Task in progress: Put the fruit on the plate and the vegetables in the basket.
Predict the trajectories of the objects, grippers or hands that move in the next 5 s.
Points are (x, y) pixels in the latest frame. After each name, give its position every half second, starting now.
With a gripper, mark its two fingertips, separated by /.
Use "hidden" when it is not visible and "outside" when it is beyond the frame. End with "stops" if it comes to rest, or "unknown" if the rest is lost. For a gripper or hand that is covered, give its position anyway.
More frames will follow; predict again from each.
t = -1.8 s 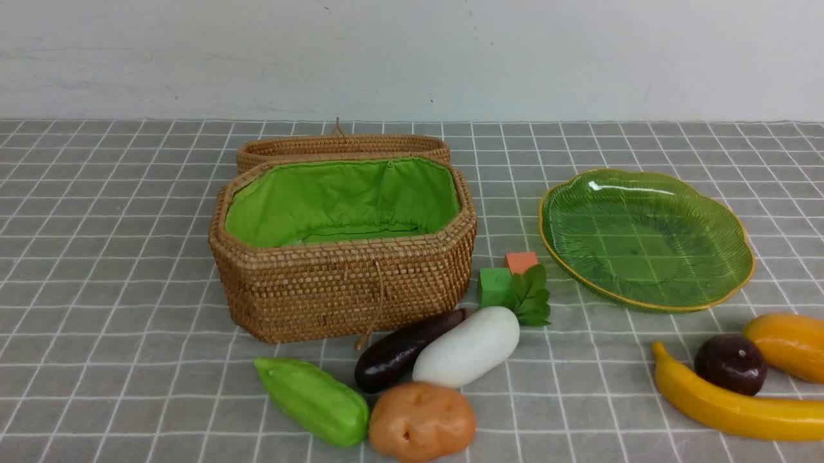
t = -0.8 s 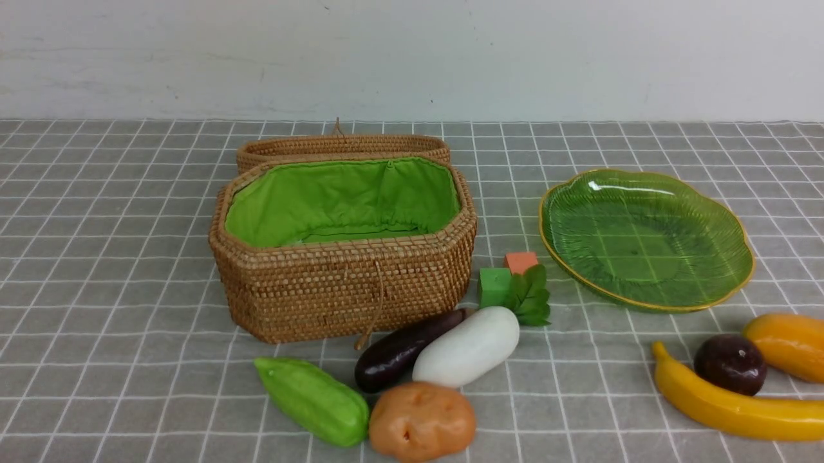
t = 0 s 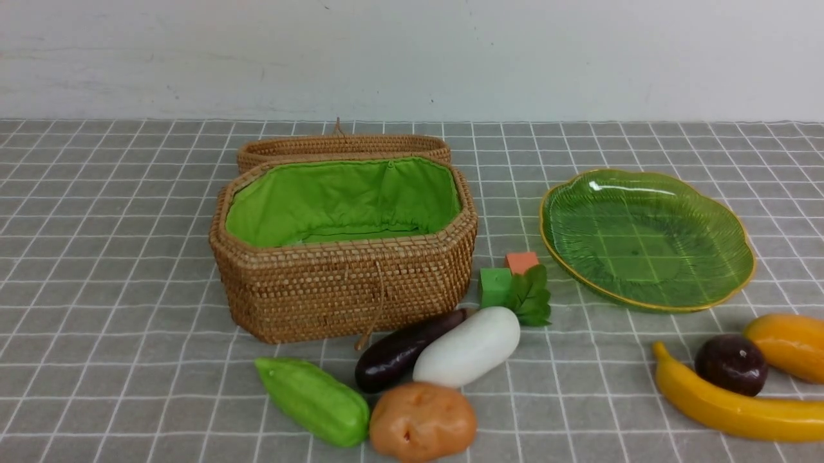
dark purple plum: (731, 365) (731, 365) (731, 365) (731, 365) (727, 366) (748, 292) (685, 241) (653, 243) (659, 246) stops
orange mango: (793, 347) (793, 347) (793, 347) (793, 347) (793, 347) (793, 347) (793, 347) (793, 347) (793, 347) (796, 348) (785, 277)
robot's right gripper: outside outside (815, 411)/outside (708, 339)/(787, 341) (694, 351)/(751, 361) (724, 283)/(785, 293) (653, 206)/(701, 214) (660, 234)/(725, 239) (790, 344)/outside (786, 361)/(818, 316) (790, 331)/outside

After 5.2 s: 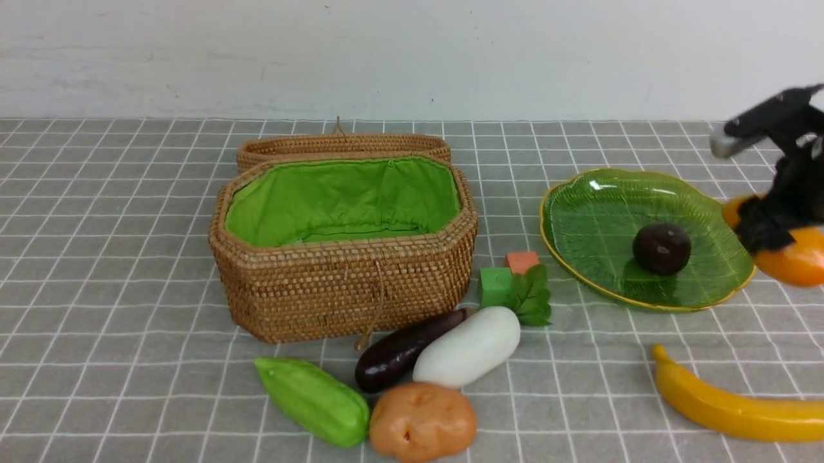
dark purple plum: (662, 248) (647, 248) (636, 248) stops
orange mango: (779, 242) (725, 232) (683, 224) (691, 222) stops
yellow banana: (736, 404) (736, 404) (736, 404) (741, 400) (710, 344) (615, 216) (592, 216) (597, 230) stops
robot's right gripper: (741, 239)/(790, 213) (687, 209)/(738, 202) (745, 239)/(811, 222) (724, 446)/(743, 403) (672, 293)/(690, 278) (585, 186)/(612, 194) (653, 146)/(701, 161) (818, 293)/(820, 292) outside outside outside

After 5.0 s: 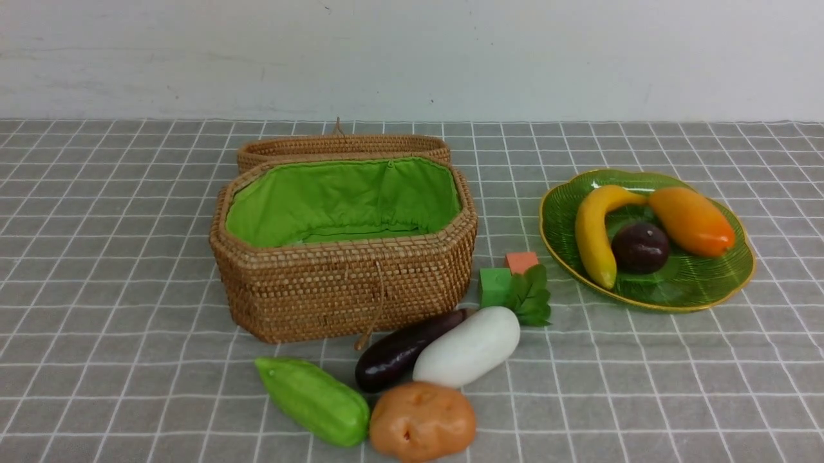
green gourd: (313, 401) (313, 401) (313, 401) (313, 401) (313, 401) (307, 387) (286, 295) (295, 164) (318, 222) (327, 244) (327, 244)
robot's left gripper: outside outside outside (13, 334)/(43, 310) (252, 402)/(304, 363) (272, 403)/(315, 374) (237, 273)/(288, 240) (252, 154)/(301, 124) (337, 204)/(400, 210) (404, 383)/(448, 430) (404, 376)/(447, 437)

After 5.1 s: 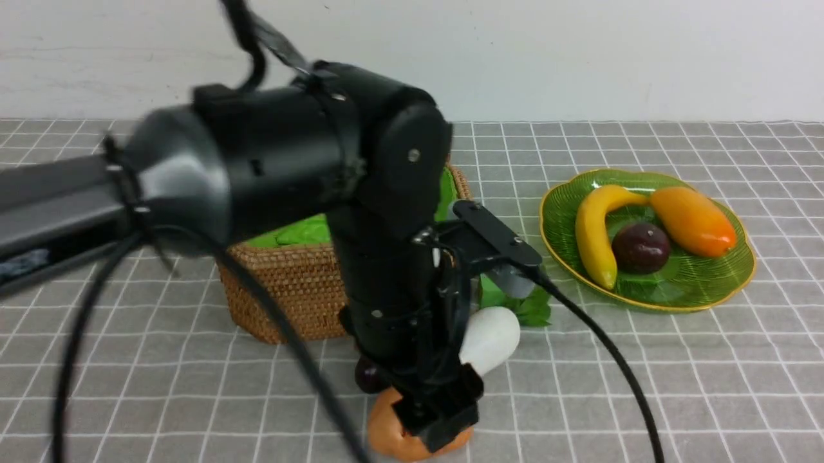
brown potato: (421, 419) (421, 419) (421, 419) (410, 373) (391, 286) (371, 200) (398, 235) hidden (403, 247) hidden (403, 247)
white radish with green leaves: (480, 336) (480, 336) (481, 336) (482, 337) (482, 337) (482, 337) (482, 337) (482, 336) (485, 333) (485, 333) (431, 198)
robot's left gripper: (399, 377)/(441, 440) (414, 358)/(430, 426) (422, 385)/(437, 452) (393, 417)/outside (377, 231)/(412, 275) (353, 170)/(399, 188) (345, 161)/(400, 180) (459, 270)/(513, 311) (452, 309)/(499, 347) (456, 339)/(495, 370) (452, 232)/(502, 255)

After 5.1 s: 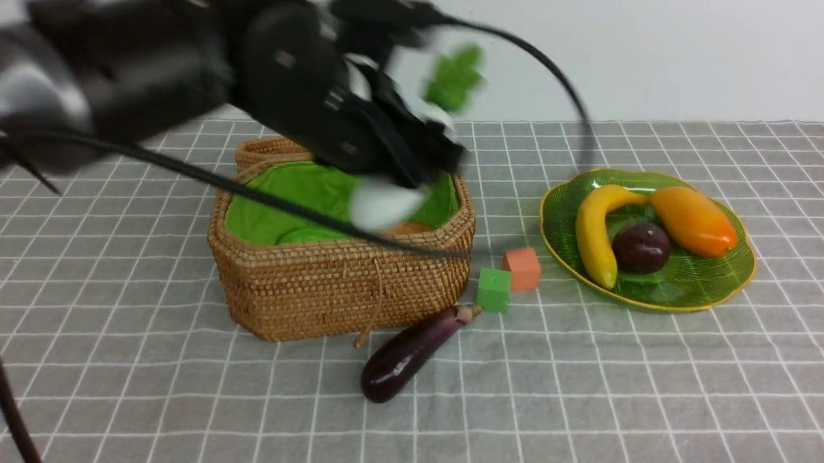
white radish with green leaves: (411, 149) (338, 167) (346, 216) stops
purple eggplant: (413, 352) (413, 352) (413, 353) (413, 354) (413, 355) (370, 230) (324, 121) (310, 201) (307, 210) stops
robot's left gripper: (382, 160)/(434, 174) (318, 176)/(364, 194) (334, 240)/(397, 281) (401, 331)/(450, 371) (392, 334)/(426, 365) (412, 337)/(442, 363) (285, 107)/(319, 127) (244, 150)/(306, 182) outside outside outside

